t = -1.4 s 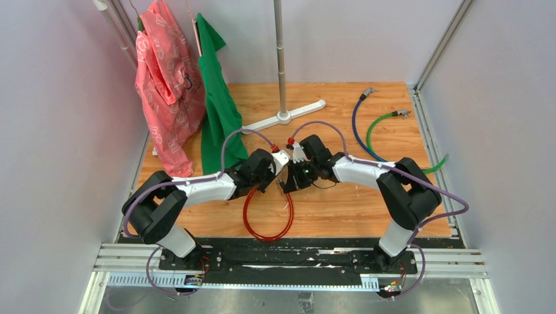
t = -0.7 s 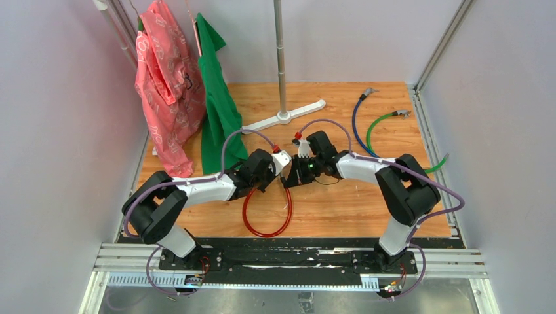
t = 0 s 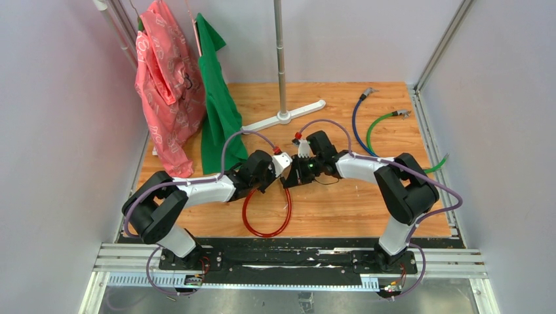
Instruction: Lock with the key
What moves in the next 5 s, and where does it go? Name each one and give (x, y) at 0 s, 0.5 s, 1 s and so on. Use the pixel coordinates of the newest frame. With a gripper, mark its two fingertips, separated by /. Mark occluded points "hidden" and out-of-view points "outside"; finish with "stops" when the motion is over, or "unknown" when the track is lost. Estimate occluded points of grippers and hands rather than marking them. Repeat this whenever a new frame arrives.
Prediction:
red cable lock: (267, 209) (268, 209) (269, 209) (270, 210) (272, 210) (273, 210) (274, 210) (275, 210) stops
robot's left gripper: (269, 177)/(270, 177) (273, 176)/(274, 177) (277, 179)/(277, 179) (281, 181)/(281, 181) (281, 179)/(281, 180) (281, 179)/(281, 179) (281, 179)/(281, 179) (283, 177)/(287, 186) (283, 179)/(283, 180) (283, 185)/(283, 186) (283, 190)/(283, 191)
robot's right gripper: (285, 186)/(285, 186) (288, 185)/(288, 185) (291, 188)/(291, 188) (295, 189)/(295, 189) (297, 186)/(297, 187) stops

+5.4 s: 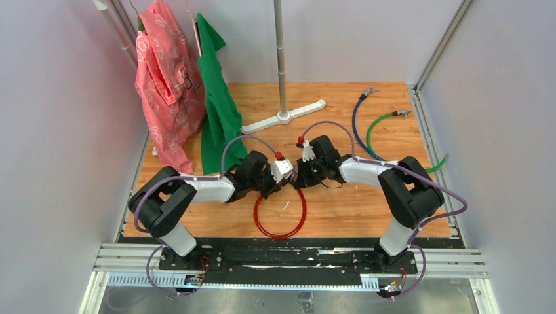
red cable lock: (280, 211) (277, 212) (273, 212) (270, 213) (267, 214) (264, 214) (262, 213) (260, 213) (257, 217) (254, 225) (257, 223)
robot's left gripper: (281, 188)/(281, 189) (281, 190)/(281, 191) (283, 196)/(283, 196) (283, 196)/(283, 197) (282, 195)/(282, 195) (284, 187)/(283, 187) (283, 186)/(282, 187) (282, 187)/(282, 188) (282, 187)/(282, 187) (283, 181)/(280, 196) (272, 183)/(263, 200)
robot's right gripper: (297, 185)/(298, 185) (292, 183)/(301, 180) (299, 171)/(308, 170) (298, 182)/(304, 182) (299, 188)/(306, 182) (291, 182)/(296, 175) (292, 194)/(295, 187) (290, 198)/(291, 194) (290, 197)/(291, 194) stops

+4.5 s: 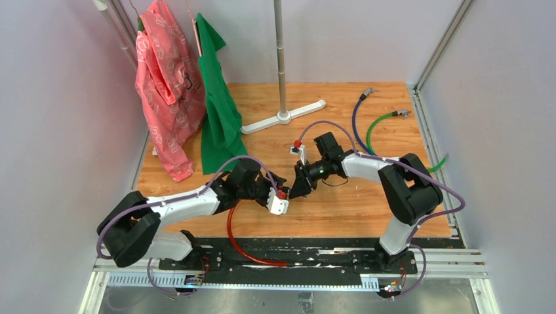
red cable lock: (254, 226) (257, 222) (261, 219) (264, 216) (268, 213) (269, 208) (271, 203) (273, 198) (274, 193) (276, 188) (277, 183)
robot's left gripper: (284, 179)/(280, 195) (265, 193)/(254, 210) (247, 238)/(233, 249) (259, 237)/(252, 246) (256, 240)/(256, 241) (272, 201)/(272, 201) (258, 193)/(259, 196) (265, 184)/(273, 200) (287, 195)/(288, 201) (287, 181)/(288, 181) (277, 199)/(278, 199)
robot's right gripper: (289, 197)/(290, 194) (291, 192)/(293, 190) (290, 183)/(292, 180) (291, 183)/(294, 181) (300, 183)/(304, 181) (309, 167)/(313, 166) (310, 170)/(314, 170) (306, 173)/(310, 174) (305, 173)/(310, 174) (306, 164)/(309, 164) (316, 185)/(320, 186)

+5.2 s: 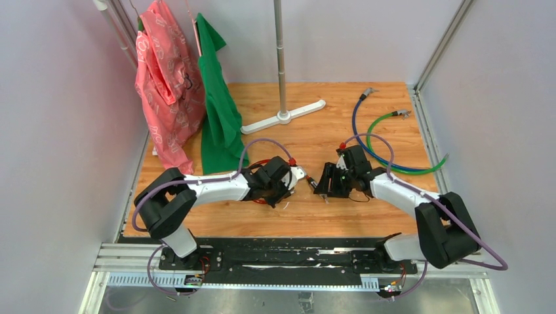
red cable lock: (278, 180) (279, 183) (281, 185) (282, 187) (284, 190) (285, 192) (287, 194) (288, 197) (290, 199) (291, 201) (293, 204)
robot's left gripper: (280, 199)/(280, 200) (282, 199)/(283, 199) (294, 190)/(294, 190) (299, 186)/(300, 186) (302, 180)/(302, 181) (285, 163)/(299, 172) (239, 141)/(253, 148) (252, 148)/(253, 148) (259, 152)/(260, 152) (272, 158)/(272, 159) (278, 173)/(279, 173)
robot's right gripper: (315, 192)/(326, 195) (308, 168)/(322, 164) (311, 178)/(324, 181) (305, 167)/(314, 174) (299, 174)/(304, 178) (306, 175)/(308, 176) (309, 176)/(311, 176) (309, 173)/(311, 173) (302, 176)/(303, 175) (310, 177)/(311, 177) (310, 185)/(317, 183)

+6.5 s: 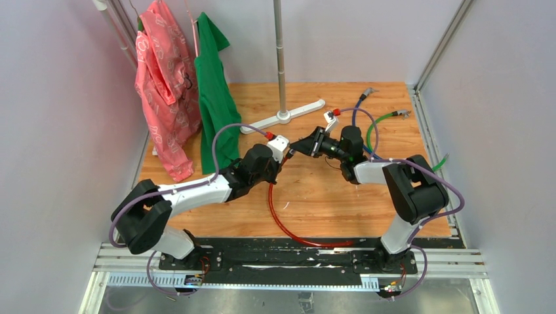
red cable lock: (297, 211) (298, 205) (298, 199) (299, 192) (300, 186) (300, 180) (301, 174) (301, 168) (302, 162) (298, 160) (289, 167)
robot's left gripper: (280, 167)/(281, 167) (280, 157)/(290, 165) (294, 161)/(298, 167) (295, 161)/(297, 163) (291, 160)/(293, 162) (282, 128)/(284, 132) (292, 88)/(294, 93) (316, 35)/(320, 41) (309, 88)/(313, 92) (270, 142)/(273, 145) (267, 153)/(270, 155)
robot's right gripper: (291, 146)/(292, 146) (292, 147)/(294, 146) (293, 151)/(295, 149) (291, 153)/(293, 151) (299, 151)/(306, 149) (306, 173)/(315, 170) (315, 156)/(327, 151) (327, 144)/(347, 143) (339, 149)/(358, 156) (335, 170)/(354, 178) (320, 132)/(336, 137)

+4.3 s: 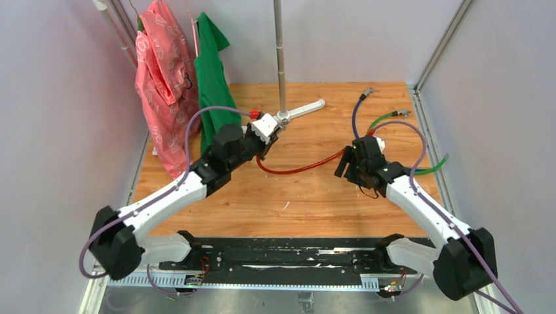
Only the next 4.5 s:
red cable lock: (302, 158) (291, 165) (289, 168) (289, 170) (291, 186) (291, 192) (291, 197) (287, 206) (284, 207) (281, 208)
robot's left gripper: (274, 132)/(278, 136) (267, 154)/(270, 156) (267, 152)/(270, 154) (266, 151)/(270, 153) (273, 165)/(275, 167) (281, 172)/(282, 175) (276, 171)/(278, 173) (261, 182)/(270, 185) (248, 179)/(264, 186) (235, 185)/(254, 191)
robot's right gripper: (337, 172)/(356, 179) (329, 146)/(346, 152) (312, 141)/(326, 142) (316, 145)/(316, 145) (312, 165)/(312, 165) (304, 175)/(304, 175) (312, 183)/(312, 183) stops

